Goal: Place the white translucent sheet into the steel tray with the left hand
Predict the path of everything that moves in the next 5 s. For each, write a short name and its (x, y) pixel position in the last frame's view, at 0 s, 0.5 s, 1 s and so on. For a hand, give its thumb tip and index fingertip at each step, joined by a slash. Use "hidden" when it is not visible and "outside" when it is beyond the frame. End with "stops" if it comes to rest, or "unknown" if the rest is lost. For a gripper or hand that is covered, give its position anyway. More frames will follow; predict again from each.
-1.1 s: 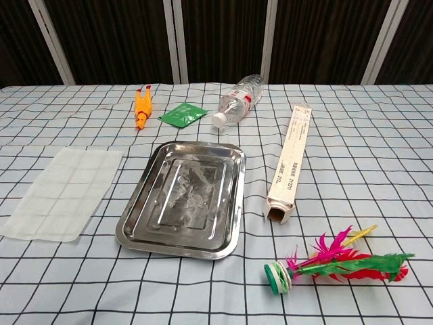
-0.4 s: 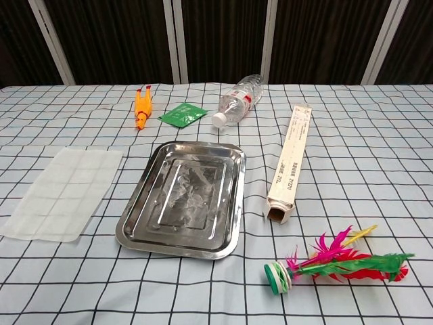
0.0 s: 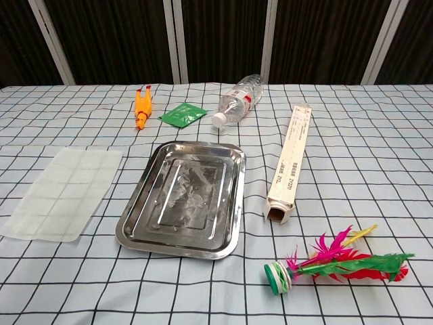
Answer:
white translucent sheet: (66, 192) (66, 192) (68, 190) (72, 189) (75, 188) (76, 186) (73, 181) (89, 135) (160, 156) (185, 195) (184, 193)
left robot hand: outside (0, 238)/(17, 199) (2, 238)/(30, 204) (7, 234)/(34, 203) (22, 232)/(43, 208) (22, 225)/(30, 215) (26, 212)/(27, 209) (70, 113)/(70, 110) (140, 109)/(141, 104) (155, 170)/(156, 165) (137, 195)/(139, 192)

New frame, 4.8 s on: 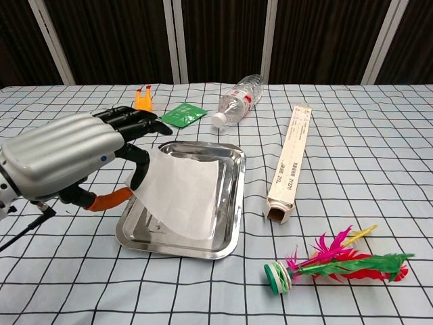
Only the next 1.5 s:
left robot hand: (131, 192)/(133, 188) (145, 200)/(147, 197) (122, 217)/(170, 150) (92, 216)/(141, 139)

